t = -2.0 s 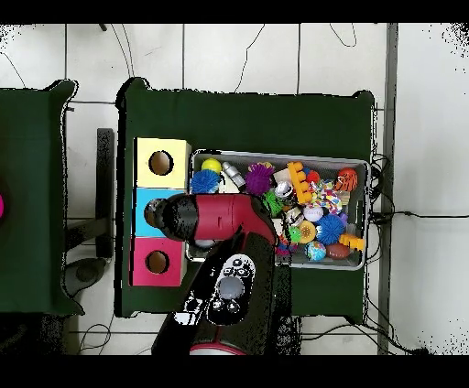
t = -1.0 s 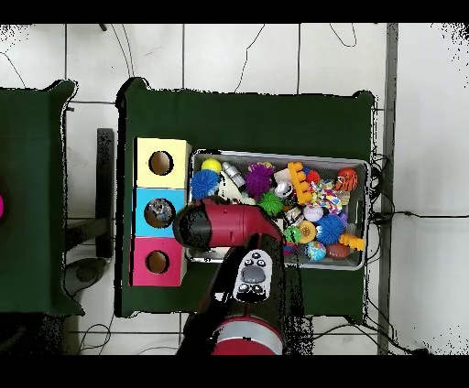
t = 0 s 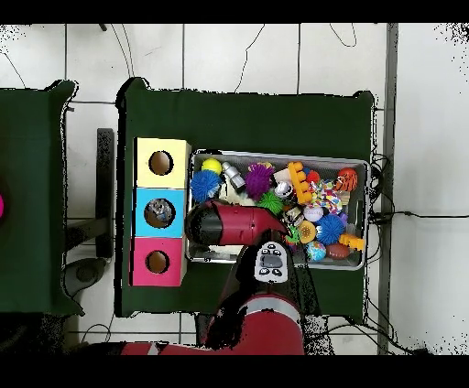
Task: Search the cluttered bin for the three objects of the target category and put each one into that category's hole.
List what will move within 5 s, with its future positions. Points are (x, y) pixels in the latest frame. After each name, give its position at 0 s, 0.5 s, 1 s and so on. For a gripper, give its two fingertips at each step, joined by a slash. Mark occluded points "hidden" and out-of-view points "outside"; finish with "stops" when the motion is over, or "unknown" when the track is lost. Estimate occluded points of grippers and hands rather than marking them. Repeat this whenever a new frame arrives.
gripper: (224, 207)/(237, 207) (230, 208)/(230, 208) (228, 209)/(228, 209) (237, 224)/(237, 224) (256, 246)/(256, 246) (275, 260)/(275, 260) (285, 262)/(285, 262) (294, 254)/(294, 254) (309, 252)/(309, 252) (318, 249)/(318, 249) (318, 248)/(318, 248)

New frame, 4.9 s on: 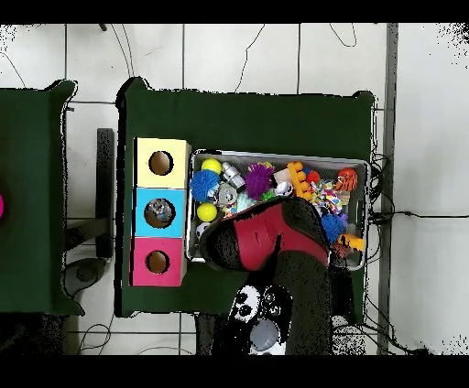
cream cloth: hidden hidden hidden (276, 183) (271, 183) (263, 188) (264, 190) (264, 191) (264, 195) (266, 197) (267, 198)
gripper: (319, 248)/(319, 248) (316, 240)/(316, 240) (306, 217)/(306, 217) (283, 172)/(283, 172) (270, 169)/(270, 169) (256, 183)/(267, 180) (257, 194)/(270, 189) (257, 197)/(271, 192) (273, 208)/(286, 202) (296, 209)/(310, 204) (316, 206)/(331, 202)

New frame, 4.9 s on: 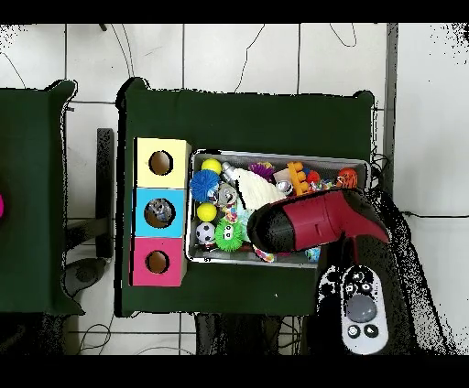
gripper: (314, 207)/(330, 202) (310, 200)/(326, 197) (292, 189)/(308, 186) (282, 188)/(296, 183) (280, 187)/(294, 181) (288, 181)/(302, 175) (296, 179)/(311, 174) (298, 185)/(312, 180) (298, 184)/(312, 180) (293, 175)/(307, 171) (282, 162)/(295, 157)

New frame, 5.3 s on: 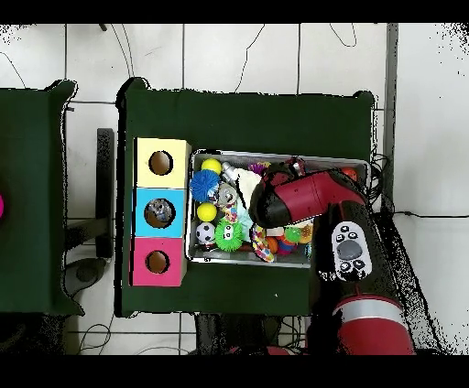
long orange toy brick: hidden hidden hidden (301, 185) (301, 184) (300, 184) (298, 184) (295, 184) (293, 184) (289, 184) (285, 184)
crushed silver can: hidden hidden hidden hidden hidden (283, 188) (282, 188) (279, 188) (277, 188) (274, 188) (270, 189)
wooden cube: hidden hidden hidden (281, 176) (281, 176) (281, 176) (279, 177) (276, 177) (273, 175) (270, 175) (267, 175)
gripper: (282, 162)/(295, 157) (289, 163)/(302, 158) (298, 170)/(311, 165) (302, 177)/(316, 174) (301, 175)/(315, 173) (300, 174)/(314, 172) (295, 173)/(309, 172) (290, 171)/(303, 172) (287, 170)/(295, 171) (285, 171)/(293, 172) (281, 171)/(290, 171)

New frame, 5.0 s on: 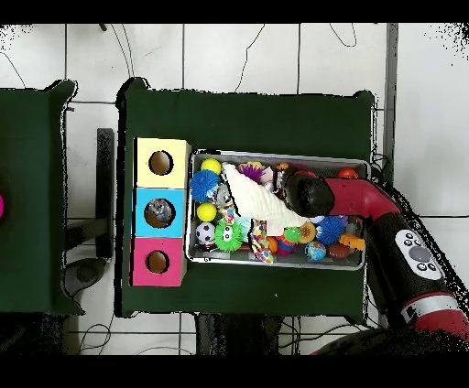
cream cloth: (258, 199) (258, 199) (256, 201) (253, 203) (250, 204) (249, 205) (248, 205) (248, 206) (248, 208) (252, 211) (257, 213)
gripper: (281, 171)/(290, 171) (281, 177)/(291, 176) (274, 185)/(283, 184) (265, 191)/(275, 190) (258, 192)/(268, 191) (257, 193)/(266, 191) (256, 194)/(266, 193) (254, 197)/(268, 195) (250, 203)/(264, 200) (258, 213)/(271, 208) (275, 215)/(287, 209)

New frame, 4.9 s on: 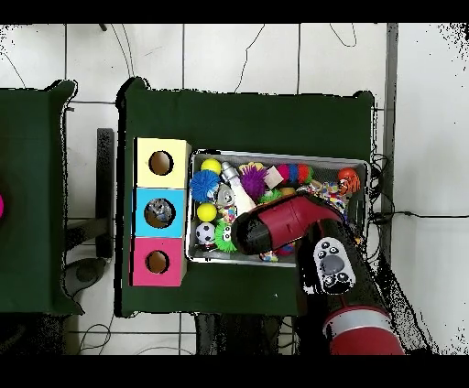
gripper: (272, 215)/(284, 209) (286, 213)/(298, 207) (289, 199)/(303, 198) (285, 188)/(300, 188) (281, 177)/(296, 175) (275, 186)/(289, 181) (289, 190)/(303, 185) (332, 192)/(348, 190) (335, 194)/(350, 194) (308, 189)/(322, 188) (288, 185)/(302, 183)

